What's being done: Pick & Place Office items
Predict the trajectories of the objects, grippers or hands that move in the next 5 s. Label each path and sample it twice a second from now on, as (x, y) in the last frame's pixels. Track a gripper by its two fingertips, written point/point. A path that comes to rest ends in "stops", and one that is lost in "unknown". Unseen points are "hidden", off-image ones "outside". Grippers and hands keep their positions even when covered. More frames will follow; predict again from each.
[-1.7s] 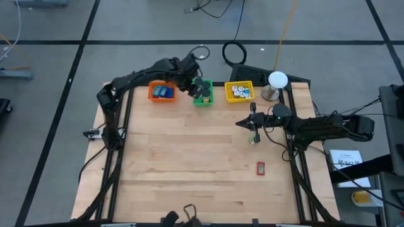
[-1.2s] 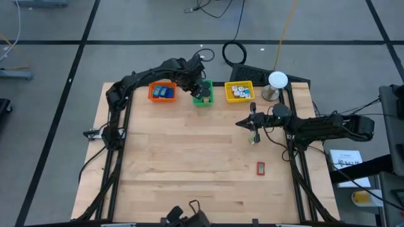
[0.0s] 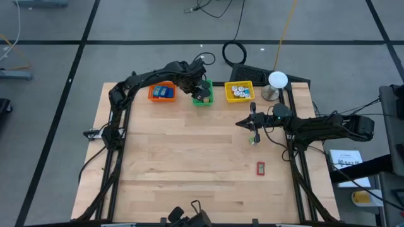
robot's left gripper: (191, 92)/(197, 96) (190, 91)/(198, 96) (191, 91)/(199, 97) (201, 94)/(208, 102) (216, 95)/(221, 104) (223, 105)/(227, 116) (201, 105)/(205, 116) (198, 101)/(202, 112) (194, 115)/(196, 126) (192, 114)/(195, 123) (189, 123)/(189, 124)
robot's right gripper: (236, 123)/(236, 123) (236, 123)/(236, 123) (236, 123)/(236, 123) (236, 122)/(236, 122) (236, 122)/(236, 122) (236, 122)/(236, 122) (236, 121)/(236, 121) (235, 120)/(235, 120) (233, 122)/(233, 122) (241, 132)/(241, 132) (254, 150)/(254, 150)

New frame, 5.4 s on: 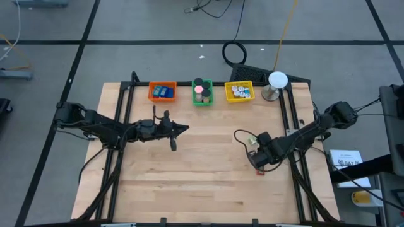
robot's right gripper: (263, 150)/(265, 149) (255, 146)/(262, 143) (256, 144)/(257, 143) (251, 143)/(251, 143) (255, 144)/(255, 143) (254, 145)/(255, 144) (252, 146)/(253, 145) (251, 144)/(254, 140) (251, 145)/(255, 138) (251, 147)/(254, 141) (251, 146)/(252, 146)

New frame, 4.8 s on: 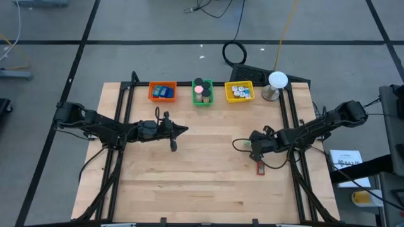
small green and white bottle: (249, 143) (248, 143) (258, 146) (257, 148) (256, 147) (256, 146) (256, 146) hidden hidden hidden hidden
robot's right gripper: (251, 146)/(253, 142) (250, 145)/(251, 144) (265, 148)/(266, 148) (262, 150)/(263, 149) (260, 150)/(261, 149) (259, 149)/(263, 145) (250, 140)/(255, 133) (258, 145)/(259, 144) (253, 151)/(259, 143) (255, 151)/(261, 143) (253, 151)/(256, 147)

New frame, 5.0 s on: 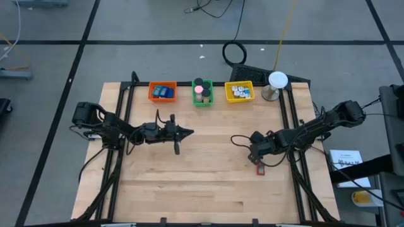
robot's left gripper: (194, 131)/(194, 132) (194, 130)/(194, 130) (194, 130)/(194, 130) (194, 130)/(194, 130) (194, 130)/(194, 130) (194, 130)/(194, 130) (194, 129)/(194, 130) (196, 132)/(196, 132) (196, 132)/(196, 132) (196, 132)/(196, 132) (186, 125)/(186, 125)
robot's right gripper: (253, 151)/(256, 147) (237, 112)/(240, 110) (230, 97)/(233, 95) (229, 92)/(232, 90) (229, 95)/(233, 92) (228, 95)/(233, 91) (228, 92)/(232, 89) (242, 136)/(242, 136) (262, 166)/(266, 165) (256, 167)/(265, 166) (255, 162)/(259, 161)

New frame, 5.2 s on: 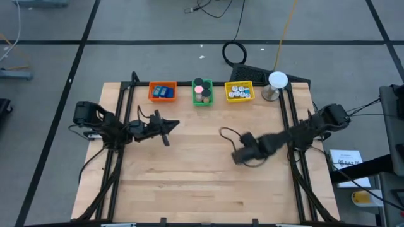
robot's left gripper: (180, 122)/(180, 122) (176, 121)/(176, 121) (176, 121)/(176, 121) (181, 128)/(181, 128) (193, 135)/(194, 140) (188, 129)/(189, 139) (189, 131)/(189, 138) (188, 132)/(188, 135) (169, 123)/(171, 126) (172, 127)/(177, 135) (170, 122)/(177, 130)
robot's right gripper: (242, 153)/(246, 151) (194, 129)/(196, 125) (186, 134)/(187, 127) (204, 132)/(205, 129) (222, 128)/(222, 127) (226, 128)/(226, 128) stops

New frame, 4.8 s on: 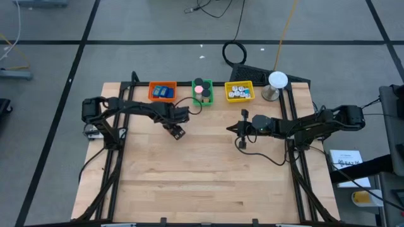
robot's left gripper: (168, 123)/(175, 131) (168, 125)/(174, 131) (170, 125)/(173, 128) (166, 92)/(171, 93) (168, 90)/(172, 91) (169, 89)/(174, 90) (166, 87)/(173, 88) (193, 98)/(193, 98) (183, 112)/(183, 113) (166, 114)/(166, 114) (159, 115)/(159, 115)
robot's right gripper: (226, 128)/(226, 128) (226, 128)/(226, 128) (226, 128)/(226, 128) (226, 128)/(226, 128) (226, 128)/(226, 128) (225, 130)/(225, 130) (225, 131)/(225, 131) (225, 126)/(225, 126) (238, 118)/(238, 118) (253, 116)/(253, 116) (257, 115)/(257, 115)

